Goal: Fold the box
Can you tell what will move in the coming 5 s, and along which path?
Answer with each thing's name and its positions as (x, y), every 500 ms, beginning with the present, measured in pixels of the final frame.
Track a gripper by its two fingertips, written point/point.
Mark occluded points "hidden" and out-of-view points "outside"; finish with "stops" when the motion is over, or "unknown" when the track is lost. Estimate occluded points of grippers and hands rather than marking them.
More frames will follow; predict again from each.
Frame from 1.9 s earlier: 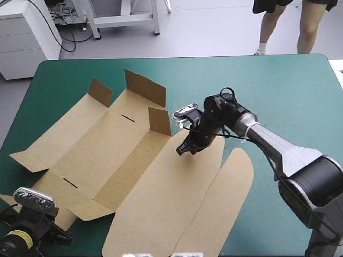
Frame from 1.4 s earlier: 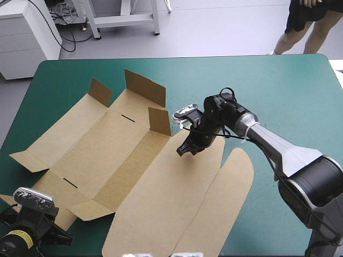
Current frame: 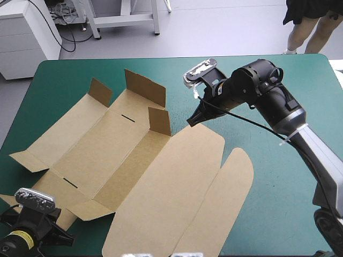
brown cardboard box: (141, 167) (141, 167) (141, 167) (141, 167) (141, 167) (141, 167) (141, 167) (141, 167) (141, 167) (142, 166) (147, 161)
right gripper: (204, 117)/(207, 115) (203, 115)/(207, 113) (204, 116)/(208, 114) (204, 120)/(210, 117) (201, 121)/(207, 119) (194, 116)/(202, 112) (182, 108)/(191, 103) (170, 109)/(179, 103) (166, 117)/(174, 111) (163, 123)/(169, 117) (162, 116)/(166, 112)

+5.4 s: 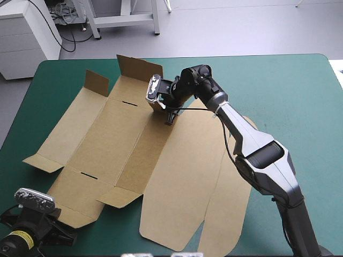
brown cardboard box: (150, 156) (158, 165) (150, 178) (150, 178) (147, 174) stops
left gripper: (25, 216)/(65, 228) (25, 216)/(65, 228) (25, 216)/(65, 228) (25, 216)/(65, 228) (25, 216)/(65, 228) (25, 216)/(65, 228) (25, 216)/(65, 228) (25, 216)/(65, 228) (25, 216)/(65, 228) (25, 216)/(65, 228) (22, 209)/(62, 221)
right gripper: (162, 111)/(163, 108) (159, 117)/(159, 114) (150, 129)/(151, 126) (153, 129)/(154, 126) (150, 126)/(150, 123) (150, 130)/(150, 118) (172, 111)/(177, 95) (229, 81)/(249, 70) (270, 124)/(299, 119) (295, 186)/(331, 184) (289, 193)/(324, 191)

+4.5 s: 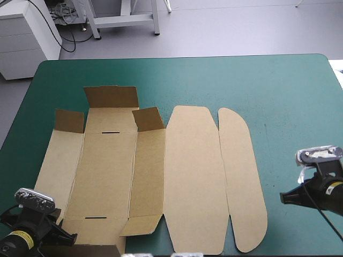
left gripper: (25, 216)/(65, 228) (23, 206)/(63, 219) (47, 162)/(83, 174) outside outside outside (13, 162)/(2, 167) (33, 178)/(19, 182) (44, 190)/(29, 192) (52, 189)/(38, 193) (57, 188)/(49, 191)
right gripper: (295, 188)/(330, 186) (289, 193)/(324, 191) stops

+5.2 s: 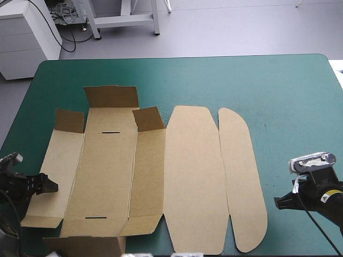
brown cardboard box: (147, 173) (155, 170) (171, 167) (172, 166) (173, 166) (169, 155) (183, 162) (201, 172) (212, 178) stops
left gripper: (58, 188)/(54, 190) (71, 184)/(68, 186) (87, 180)/(84, 182) (91, 182)/(88, 183) (91, 183)/(88, 184) (88, 147)/(85, 148) (117, 130)/(115, 130) (152, 117)/(151, 115) (176, 111)/(176, 108) (183, 114)/(183, 111) (184, 116)/(184, 113)
right gripper: (288, 192)/(324, 189) (288, 192)/(324, 189) (288, 191)/(324, 188) (288, 191)/(324, 188) (288, 191)/(324, 188) (288, 191)/(324, 188) (288, 191)/(324, 188) (288, 192)/(324, 189) (288, 193)/(323, 189) (287, 193)/(321, 189) (285, 190)/(313, 187)

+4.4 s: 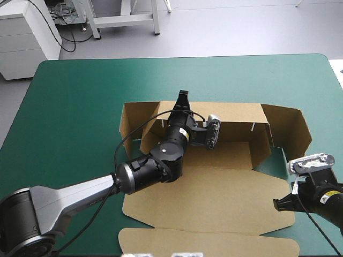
brown cardboard box: (212, 179) (212, 179) (213, 178) (213, 178) (213, 178) (212, 178) (211, 179) (208, 179) (204, 180) (201, 180) (197, 180)
right gripper: (288, 194)/(323, 190) (286, 191)/(315, 187) (283, 187)/(308, 185) (286, 174)/(305, 172) (298, 144)/(309, 143) (305, 117)/(309, 117) (285, 98)/(289, 98) (278, 109)/(281, 109) (274, 127)/(277, 127) (272, 140)/(275, 140) (270, 152)/(273, 151)

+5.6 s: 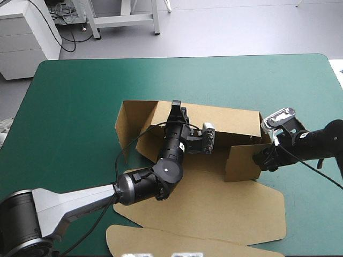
brown cardboard box: (197, 180) (196, 180) (197, 180) (197, 180) (197, 180) (199, 180) (200, 180) (199, 179) (199, 178) (199, 174) (205, 175)
left gripper: (180, 117)/(180, 114) (180, 117)/(180, 114) (179, 117)/(179, 114) (179, 117)/(179, 114) (179, 117)/(179, 114) (180, 117)/(180, 114) (181, 117)/(181, 114) (185, 123)/(187, 110) (190, 139)/(195, 109) (192, 144)/(201, 108) (125, 118)/(147, 106)
right gripper: (259, 162)/(263, 160) (246, 154)/(250, 153) (241, 155)/(244, 152) (241, 153)/(246, 151) (241, 152)/(251, 148) (247, 147)/(255, 145) (251, 146)/(255, 144) (250, 143)/(254, 141) (249, 135)/(252, 134) (249, 127)/(252, 126) (238, 119)/(242, 118)

